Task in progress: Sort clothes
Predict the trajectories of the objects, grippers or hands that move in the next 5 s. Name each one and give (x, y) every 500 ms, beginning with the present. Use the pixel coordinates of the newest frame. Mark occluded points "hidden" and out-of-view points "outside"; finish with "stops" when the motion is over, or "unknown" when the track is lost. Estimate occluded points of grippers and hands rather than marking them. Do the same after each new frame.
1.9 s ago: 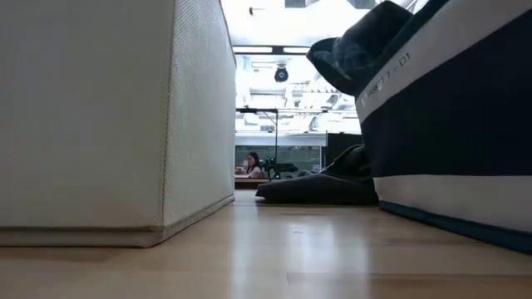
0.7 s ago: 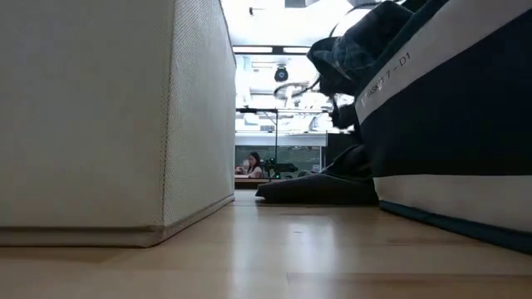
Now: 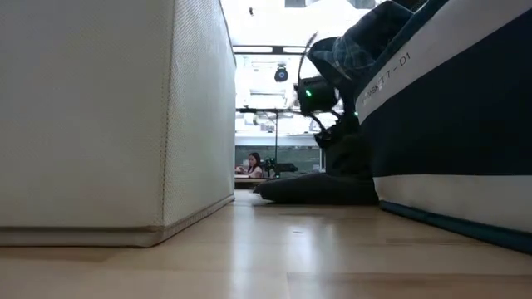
dark gray garment: (341, 174) (341, 57) (352, 8) (371, 20) (356, 25) (331, 25) (324, 25) stops
navy and white striped basket: (461, 129) (461, 129) (462, 129) (462, 129) (454, 129) (443, 128) (439, 128) stops
white fabric bin: (115, 120) (115, 120) (115, 120) (115, 120) (115, 120) (115, 120) (114, 120) (114, 120) (113, 121) (117, 125) (130, 133)

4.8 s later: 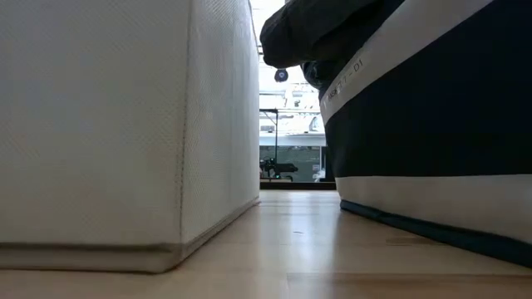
white fabric bin: (125, 130) (137, 138) stops

